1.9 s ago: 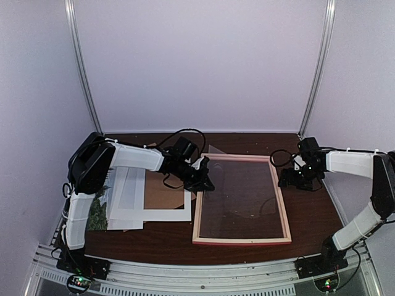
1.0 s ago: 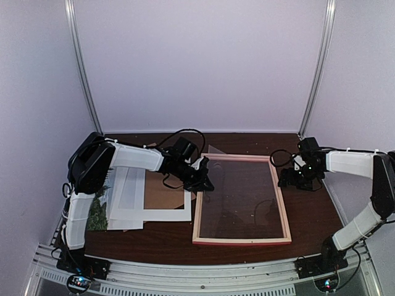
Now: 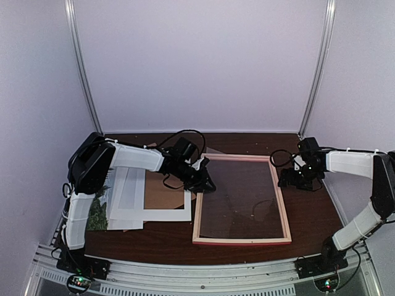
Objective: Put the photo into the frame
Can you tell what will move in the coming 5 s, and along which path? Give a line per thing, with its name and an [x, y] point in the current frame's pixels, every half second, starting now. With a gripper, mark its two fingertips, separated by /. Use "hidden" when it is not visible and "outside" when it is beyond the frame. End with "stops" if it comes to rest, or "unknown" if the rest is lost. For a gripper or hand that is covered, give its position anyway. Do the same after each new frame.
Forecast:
robot's left gripper: [212, 191]/[215, 189] [211, 192]/[218, 189] [211, 193]/[219, 189] [211, 193]/[219, 189] [208, 191]/[217, 188] [203, 189]/[213, 187] [201, 188]/[212, 187] [195, 189]/[206, 189] [194, 195]/[205, 197] [194, 199]/[204, 202] [194, 199]/[203, 203]
robot's right gripper: [278, 185]/[296, 187] [266, 183]/[284, 184] [243, 186]/[260, 187] [241, 189]/[257, 190] [241, 189]/[257, 190] [241, 189]/[257, 190] [241, 189]/[257, 190] [242, 189]/[259, 190] [247, 182]/[264, 182] [254, 184]/[272, 184] [258, 183]/[276, 184]

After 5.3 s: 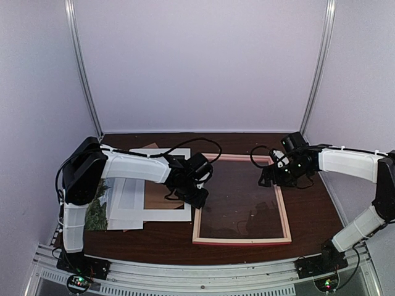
robot's left gripper: [193, 200]/[203, 205] [191, 201]/[202, 207] [189, 206]/[201, 214] [189, 216]/[201, 225] [188, 221]/[200, 231] [184, 218]/[195, 230] [184, 179]/[197, 186] [191, 182]/[203, 189] [192, 179]/[203, 186] [192, 171]/[203, 177] [193, 163]/[204, 168]
robot's right gripper: [259, 184]/[277, 184] [261, 186]/[279, 187] [263, 185]/[281, 186] [264, 186]/[283, 187] [265, 187]/[283, 187] [265, 186]/[283, 187] stops

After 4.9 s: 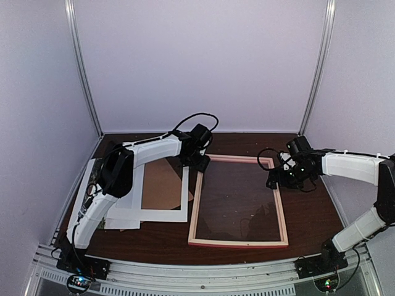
clear acrylic sheet: [237, 198] [237, 198] [237, 198] [241, 198] [246, 198] stops
wooden picture frame: [237, 199] [237, 199] [237, 199] [241, 199] [246, 199] stops
robot's left gripper: [193, 164]/[204, 169] [191, 164]/[203, 168] [175, 150]/[190, 155] [149, 162]/[165, 168] [117, 176]/[133, 178] [106, 183]/[125, 181] [109, 182]/[129, 179] [111, 184]/[130, 183] [114, 182]/[132, 181] [115, 183]/[132, 181] [117, 183]/[133, 181]
robot's right gripper: [267, 185]/[285, 185] [271, 188]/[290, 188] [272, 194]/[288, 194] [278, 190]/[288, 191] [281, 183]/[295, 185] [253, 167]/[270, 167] [208, 174]/[226, 171] [181, 176]/[197, 174] [181, 179]/[196, 179] [179, 178]/[192, 181] [177, 178]/[187, 183]

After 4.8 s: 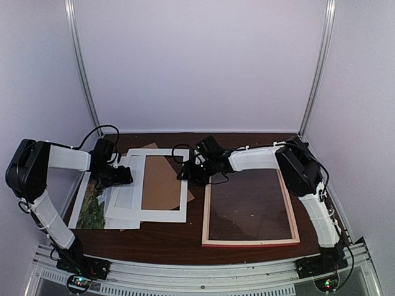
white mat border: [152, 184] [152, 181] [152, 179] [152, 178] [155, 181] [157, 182] [161, 180] [162, 181] [166, 182] [201, 182] [239, 187]
robot's left gripper: [117, 183]/[133, 181] [119, 183]/[133, 180] [121, 184]/[129, 182] [123, 184]/[126, 184] [124, 184]/[126, 184] [126, 184]/[126, 184] [129, 184]/[130, 184] [130, 185]/[130, 185] [127, 187]/[135, 185] [120, 183]/[133, 180] [127, 178]/[142, 177]
robot's right gripper: [177, 178]/[188, 183] [179, 179]/[187, 184] [180, 179]/[187, 184] [178, 177]/[186, 182] [181, 178]/[192, 183] [185, 176]/[199, 180] [186, 177]/[199, 180] [190, 177]/[194, 179] [193, 173]/[193, 174] [208, 162]/[209, 163] [272, 171]/[272, 172]

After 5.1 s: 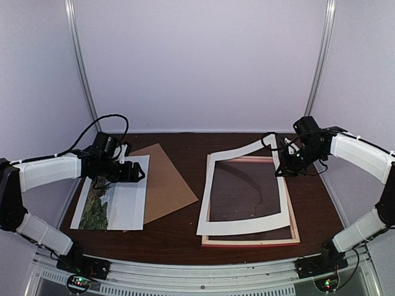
white mat border: [244, 189] [249, 197] [251, 196] [249, 195] [248, 196] stops
robot's right gripper: [276, 175]/[276, 175] [282, 186]/[282, 186] [282, 184]/[283, 184] [280, 185]/[280, 185] [277, 188]/[279, 189] [276, 190]/[286, 192] [278, 190]/[289, 191] [274, 191]/[285, 192] [272, 194]/[282, 195] [270, 197]/[281, 198] [264, 186]/[276, 186]

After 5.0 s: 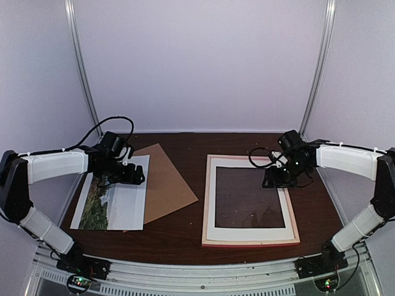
landscape photo: [114, 192] [114, 192] [114, 192] [114, 192] [115, 191] [122, 191] [135, 192] [139, 193] stops
robot's left gripper: [125, 179]/[144, 179] [105, 177]/[126, 175] [83, 177]/[101, 168] [79, 184]/[97, 176] [80, 188]/[98, 181] [92, 192]/[109, 186] [103, 203]/[117, 196] [100, 208]/[117, 200] [102, 206]/[119, 199] [104, 207]/[118, 200] [107, 212]/[119, 205]
robot's right gripper: [262, 186]/[275, 186] [217, 188]/[230, 185] [170, 204]/[182, 200] [162, 209]/[174, 205] [163, 210]/[174, 207] [163, 209]/[175, 206] [166, 205]/[179, 202] [169, 203]/[182, 200] [168, 198]/[182, 194] [171, 199]/[184, 196] [170, 200]/[183, 197]

